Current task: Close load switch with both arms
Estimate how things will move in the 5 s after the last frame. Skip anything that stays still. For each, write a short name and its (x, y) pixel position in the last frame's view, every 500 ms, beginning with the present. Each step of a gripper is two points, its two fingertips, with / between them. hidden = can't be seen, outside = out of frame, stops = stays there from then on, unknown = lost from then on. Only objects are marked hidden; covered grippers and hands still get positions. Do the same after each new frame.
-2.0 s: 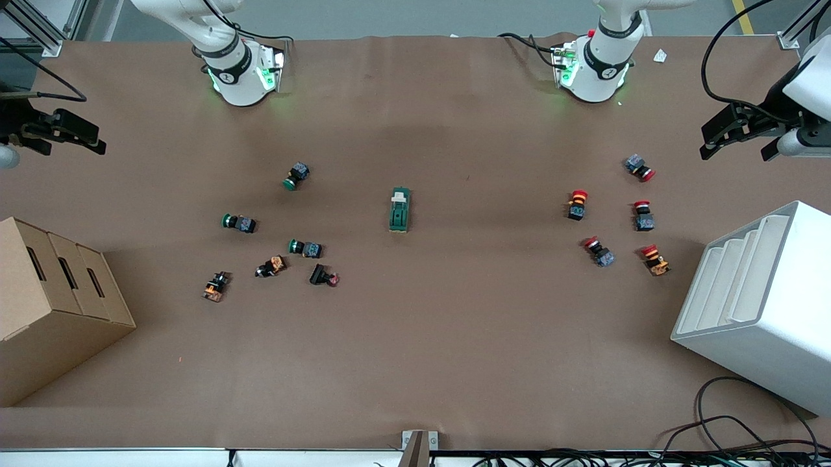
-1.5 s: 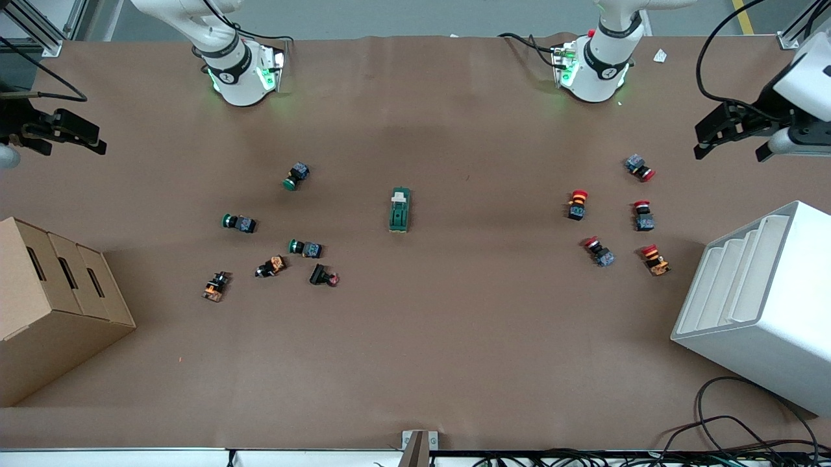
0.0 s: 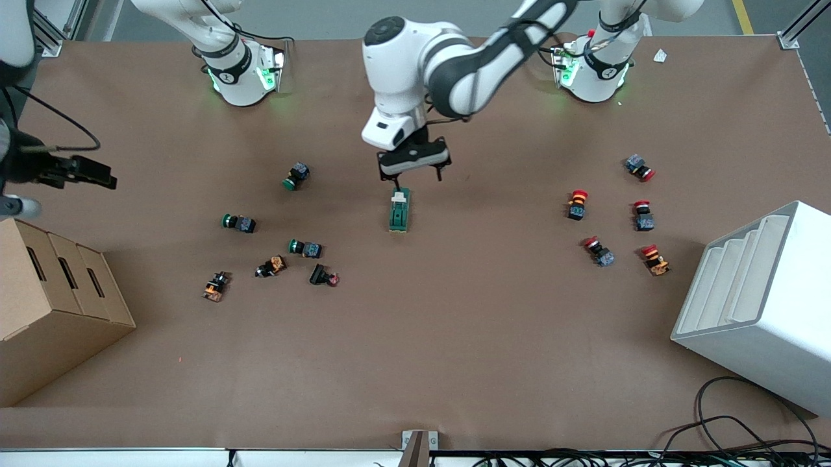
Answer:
robot's left gripper: (400, 188)/(437, 179) (381, 197)/(415, 189) (380, 195)/(412, 192) (387, 201)/(419, 199) stops
robot's right gripper: (62, 183)/(112, 183) (121, 202)/(164, 207) (262, 208)/(297, 222) (345, 217)/(374, 232) (384, 210)/(410, 225) (381, 201)/(408, 216) (390, 193)/(416, 208) (394, 193)/(421, 209) (397, 210)/(424, 227) (400, 222)/(427, 239) (395, 229)/(423, 243)

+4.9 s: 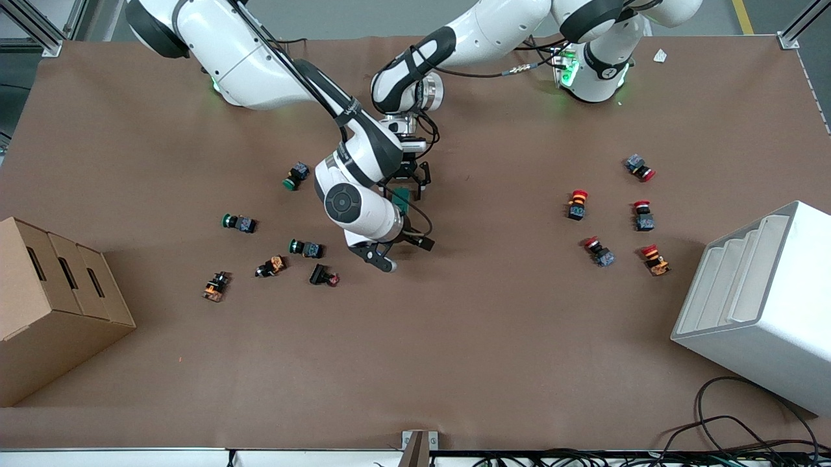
robot's left gripper: (386, 201)/(418, 200) (385, 203)/(417, 202) (380, 206)/(412, 204) (382, 210)/(414, 207) (392, 217)/(429, 205) (460, 234)/(505, 218) (570, 246)/(623, 238) (675, 184)/(734, 184) (696, 153)/(754, 155) stops
robot's right gripper: (397, 227)/(425, 242) (380, 237)/(409, 249) (291, 251)/(327, 259) (176, 247)/(219, 250) (116, 219)/(163, 224) (93, 201)/(140, 206) (68, 188)/(118, 191) (54, 187)/(106, 190) (62, 183)/(112, 185) (56, 173)/(106, 176) (52, 150)/(103, 153)

